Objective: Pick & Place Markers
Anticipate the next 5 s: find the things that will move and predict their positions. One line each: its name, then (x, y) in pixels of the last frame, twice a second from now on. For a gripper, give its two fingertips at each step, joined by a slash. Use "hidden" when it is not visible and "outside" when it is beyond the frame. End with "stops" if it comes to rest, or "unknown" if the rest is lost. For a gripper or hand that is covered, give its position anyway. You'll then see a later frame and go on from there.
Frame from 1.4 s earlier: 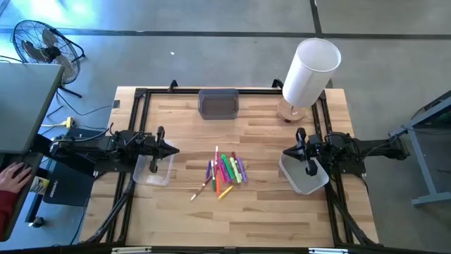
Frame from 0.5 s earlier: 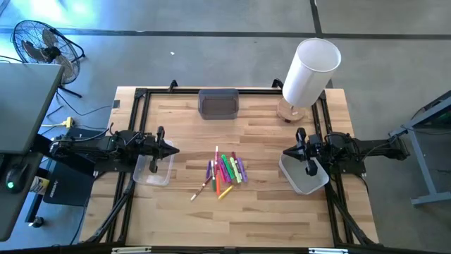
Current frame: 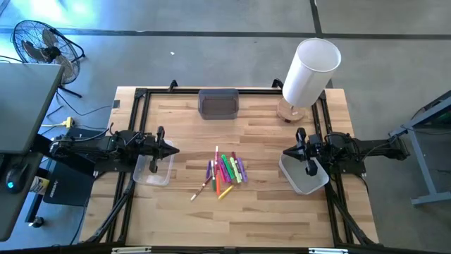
brown and white marker: (201, 189) (201, 189) (201, 189) (201, 189) (201, 189) (201, 189) (201, 189) (201, 189) (201, 189) (209, 200) (214, 210)
robot's left gripper: (180, 153)/(180, 153) (180, 153)/(180, 153) (180, 153)/(180, 153) (180, 153)/(180, 153) (180, 151)/(180, 151) (198, 149)/(198, 149) (215, 159)/(215, 159) (211, 177)/(214, 181) (201, 181)/(207, 187) (196, 185)/(201, 191) (195, 182)/(200, 189)

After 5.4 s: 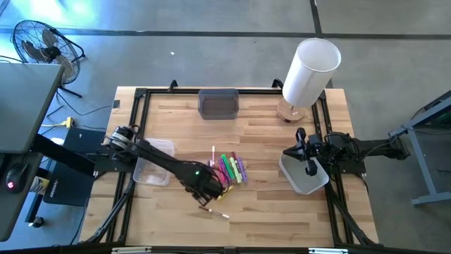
brown and white marker: (214, 212) (214, 212) hidden hidden hidden hidden (209, 203) (201, 165) hidden (158, 157) (154, 161)
robot's left gripper: (191, 186)/(196, 192) (212, 204)/(210, 214) (214, 198)/(211, 206) (215, 198)/(212, 206) (214, 201)/(213, 204) (209, 213)/(209, 214) (212, 206)/(212, 207) (197, 160)/(199, 161) (177, 146)/(178, 146) (159, 155)/(160, 155) (156, 159)/(159, 161)

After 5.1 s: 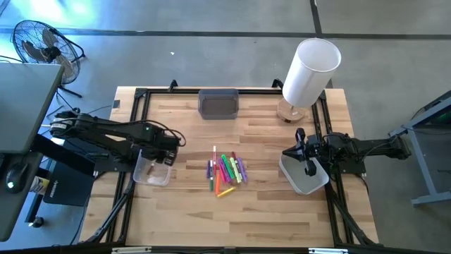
robot's left gripper: (155, 159)/(159, 161) (165, 151)/(171, 154) (203, 131)/(206, 135) (221, 155)/(221, 155) (208, 159)/(208, 159) (201, 158)/(201, 158) (192, 160)/(192, 160) (181, 158)/(181, 158) (179, 162)/(179, 162) (178, 164)/(178, 164) (177, 165)/(177, 165)
robot's right gripper: (283, 153)/(283, 153) (283, 153)/(283, 153) (283, 153)/(283, 153) (283, 154)/(283, 154) (283, 154)/(283, 154) (283, 153)/(283, 153) (279, 145)/(279, 145) (253, 134)/(253, 134) (236, 147)/(237, 147) (240, 159)/(244, 157) (243, 167)/(247, 165)

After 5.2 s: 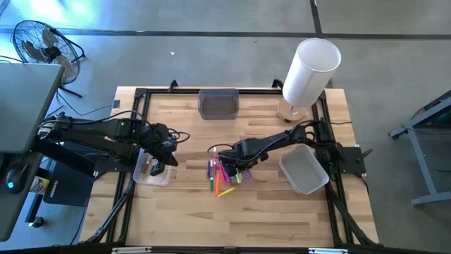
light purple marker: (247, 170) (247, 159) hidden (225, 104) stops
robot's left gripper: (177, 166)/(177, 166) (179, 160)/(179, 160) (182, 149)/(182, 149) (182, 140)/(182, 140) (182, 144)/(182, 144) (183, 140)/(185, 144) (190, 141)/(193, 147) (201, 150)/(206, 154) (202, 163)/(208, 166) (205, 167)/(211, 170) (205, 168)/(211, 171)
robot's right gripper: (244, 165)/(246, 164) (241, 152)/(243, 151) (216, 102)/(218, 101) (220, 98)/(222, 96) (223, 102)/(224, 100) (231, 122)/(231, 122) (238, 150)/(238, 150) (265, 146)/(265, 146) (277, 148)/(277, 148) stops

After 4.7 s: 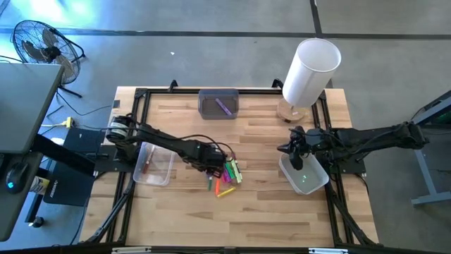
short dark purple marker: (209, 169) hidden hidden hidden (237, 142) (241, 139) (246, 137) (247, 137) (259, 135) hidden (297, 165)
maroon and white marker: (237, 165) (238, 165) (239, 165) (241, 164) (247, 163) (256, 162) (265, 161) (273, 161) (278, 161) stops
robot's left gripper: (205, 167)/(210, 170) (205, 168)/(210, 171) (207, 170)/(208, 170) (206, 168)/(207, 169) (230, 148)/(231, 148) (247, 135)/(248, 136) (249, 136)/(250, 137) (250, 136)/(251, 139) (246, 135)/(249, 142) (230, 148)/(232, 154) (225, 150)/(226, 156)
robot's right gripper: (277, 149)/(277, 149) (277, 149)/(277, 149) (277, 149)/(277, 149) (275, 148)/(275, 148) (270, 137)/(270, 137) (260, 129)/(260, 124) (245, 132)/(246, 125) (243, 131)/(243, 130) (251, 129)/(251, 128) (290, 143)/(290, 143) (291, 162)/(292, 162)

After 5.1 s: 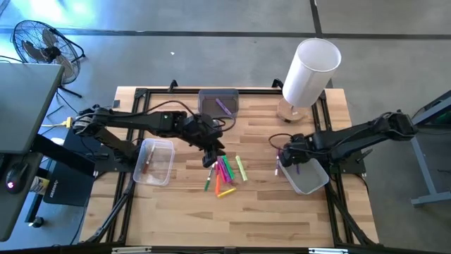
short dark purple marker: (297, 165) (298, 155) (299, 155) (298, 156) (297, 157) (297, 158) (301, 160) (305, 161) stops
maroon and white marker: (278, 161) (277, 161) (271, 160) (268, 160) stops
robot's left gripper: (224, 149)/(225, 154) (220, 147)/(221, 153) (217, 150)/(218, 155) (217, 150)/(218, 155) (217, 149)/(218, 155) (217, 149)/(218, 155) (217, 149)/(218, 155) (213, 145)/(214, 151) (197, 146)/(197, 151) (193, 149)/(194, 154) (193, 153)/(192, 159)
robot's right gripper: (292, 160)/(293, 160) (297, 148)/(298, 148) (297, 150)/(299, 150) (287, 147)/(291, 147) (268, 149)/(268, 149) (280, 149)/(280, 149) (284, 145)/(284, 145) (271, 135)/(271, 135) (251, 133)/(251, 133) (257, 142)/(257, 142) (260, 158)/(264, 157)

